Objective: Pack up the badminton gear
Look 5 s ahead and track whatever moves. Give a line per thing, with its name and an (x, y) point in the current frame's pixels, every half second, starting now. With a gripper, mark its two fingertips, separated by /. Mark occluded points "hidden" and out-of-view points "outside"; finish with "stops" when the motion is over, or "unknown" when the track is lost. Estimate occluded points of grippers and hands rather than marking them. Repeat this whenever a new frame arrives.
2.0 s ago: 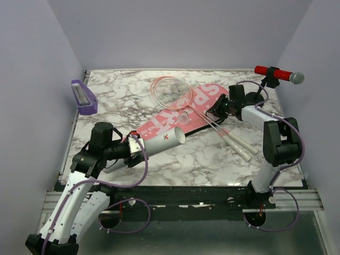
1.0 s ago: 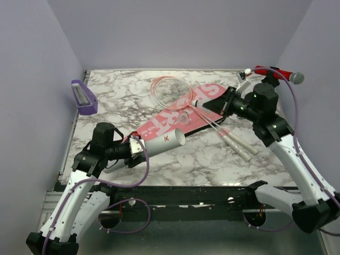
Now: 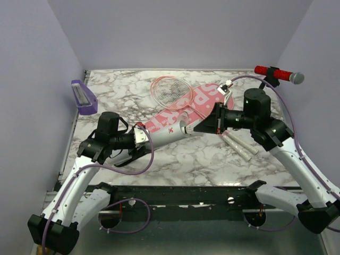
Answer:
white shuttlecock tube: (149, 143) (150, 146) (150, 148) (149, 149) (148, 149) (148, 149) (148, 149) (148, 150) (147, 152) stops
white shuttlecock: (192, 129) (186, 136) (186, 138) (185, 138) (183, 137) hidden hidden hidden hidden hidden hidden
robot's left gripper: (151, 137)/(153, 151) (150, 139)/(151, 154) (150, 142)/(151, 157) (150, 143)/(152, 157) (151, 143)/(153, 157) (151, 143)/(153, 158) (151, 144)/(153, 158) (151, 143)/(153, 158) (149, 146)/(151, 160) stops
robot's right gripper: (194, 129)/(194, 129) (179, 136)/(179, 136) (181, 128)/(186, 125) (189, 131)/(195, 127) (190, 136)/(196, 133) (180, 137)/(186, 135) (170, 142)/(176, 139) (183, 126)/(193, 121) (193, 111)/(205, 115) (171, 120)/(181, 128) (174, 113)/(182, 120)

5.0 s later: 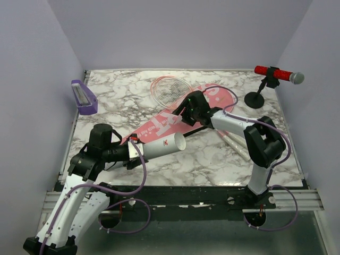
white shuttlecock: (183, 117) (185, 118) (191, 118) (196, 120) (196, 126) (194, 134) (185, 135) (182, 135) (182, 135) (181, 135) hidden
robot's left gripper: (147, 146)/(149, 161) (147, 146)/(149, 161) (147, 148)/(149, 162) (147, 149)/(149, 163) (148, 143)/(150, 157) stops
robot's right gripper: (174, 113)/(182, 120) (183, 114)/(188, 118) (189, 116)/(189, 116) (198, 117)/(198, 117) (200, 132)/(200, 132) (198, 134)/(198, 134) (184, 139)/(184, 139) (179, 134)/(181, 133) (190, 127)/(195, 124) (188, 134)/(197, 130) (180, 136)/(188, 133)

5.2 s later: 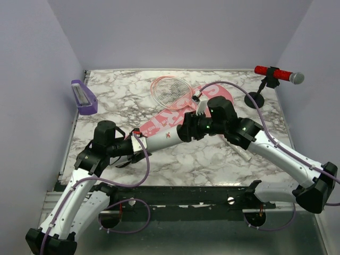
clear plastic tube lid: (218, 158) (218, 158) (218, 158) (218, 158) (218, 158) (214, 154) (198, 137) (190, 133) (187, 134) (184, 135) (182, 135)
robot's left gripper: (149, 139)/(152, 154) (150, 140)/(152, 154) (147, 144)/(149, 158) (144, 146)/(146, 160) (144, 146)/(146, 160) (144, 144)/(146, 158) (146, 149)/(148, 163) (149, 142)/(151, 157) stops
robot's right gripper: (174, 137)/(181, 134) (174, 130)/(185, 127) (203, 124)/(216, 124) (208, 152)/(219, 153) (209, 157)/(215, 158) (210, 155)/(210, 155) (195, 131)/(195, 131) (186, 135)/(186, 135) (185, 135)/(185, 135) (184, 136)/(184, 136) (181, 136)/(181, 136)

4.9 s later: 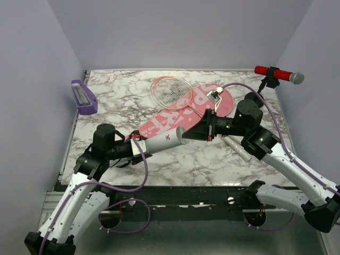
white shuttlecock tube: (147, 148) (148, 148) (148, 148) (147, 148) (147, 149) (147, 149) (147, 148) (144, 141) (125, 120) (114, 117) (112, 118)
clear plastic tube lid: (183, 135) (182, 135) (182, 135) (182, 135) (182, 136) (182, 135) (181, 134) (177, 123) (155, 96) (137, 95) (131, 96)
robot's left gripper: (150, 140)/(153, 155) (150, 141)/(153, 155) (150, 140)/(153, 154) (151, 141)/(154, 155) (150, 142)/(153, 157) (151, 142)/(153, 156) (151, 142)/(154, 156) (148, 135)/(151, 149) (120, 116)/(128, 126) (107, 113)/(116, 120) (105, 115)/(118, 124)
robot's right gripper: (182, 136)/(182, 136) (180, 137)/(180, 137) (180, 138)/(181, 137) (180, 132)/(181, 131) (178, 131)/(180, 130) (179, 132)/(181, 131) (180, 134)/(181, 133) (180, 123)/(184, 121) (197, 110)/(206, 110) (199, 121)/(211, 121) (208, 116)/(222, 119)

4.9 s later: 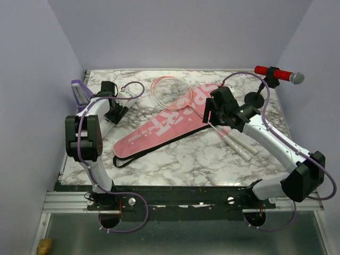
pink badminton racket: (199, 115) (199, 115) (199, 115) (199, 115) (201, 116) (215, 117) (228, 119) (229, 120) (228, 119) (222, 116) (220, 116)
pink badminton racket: (201, 113) (201, 113) (201, 113) (201, 113) (203, 116) (217, 118) (229, 120) (230, 121) (229, 121) (223, 117) (221, 117)
pink racket bag: (176, 122) (176, 122) (176, 122) (176, 122) (176, 122) (176, 121) (176, 121) (176, 120) (174, 119) (165, 119) (159, 116)
robot's left gripper: (107, 116)/(117, 123) (110, 110)/(123, 120) (146, 137)/(152, 152) (153, 135)/(158, 150) (154, 133)/(159, 147) (159, 136)/(160, 137) (158, 133)/(162, 143) (161, 138)/(164, 147) (161, 141)/(161, 141) (152, 133)/(152, 133) (142, 125)/(142, 125)
robot's right gripper: (205, 118)/(219, 120) (202, 114)/(218, 115) (201, 111)/(215, 110) (198, 117)/(209, 116) (201, 115)/(201, 115) (214, 117)/(214, 117) (229, 119)/(229, 119) (232, 122)/(232, 122) (230, 120)/(230, 120) (224, 116)/(224, 116) (214, 114)/(224, 116)

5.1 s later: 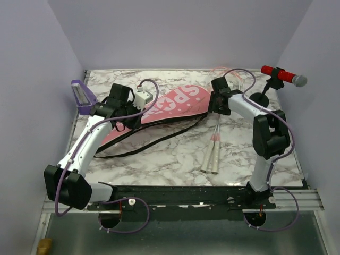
robot's left gripper: (141, 125)/(141, 125) (148, 124)/(148, 124) (150, 121)/(150, 121) (150, 121)/(150, 121) (151, 122)/(151, 122) (151, 122)/(151, 122) (151, 122)/(151, 122) (152, 123)/(152, 123) (153, 123)/(153, 123) stops
robot's right gripper: (212, 112)/(223, 114) (181, 119)/(191, 121) (157, 124)/(165, 127) (154, 122)/(160, 125) (155, 122)/(162, 125) (155, 123)/(161, 125) (156, 121)/(161, 124) (166, 126)/(172, 129) (165, 120)/(171, 124) (161, 120)/(167, 124) (159, 120)/(166, 123)

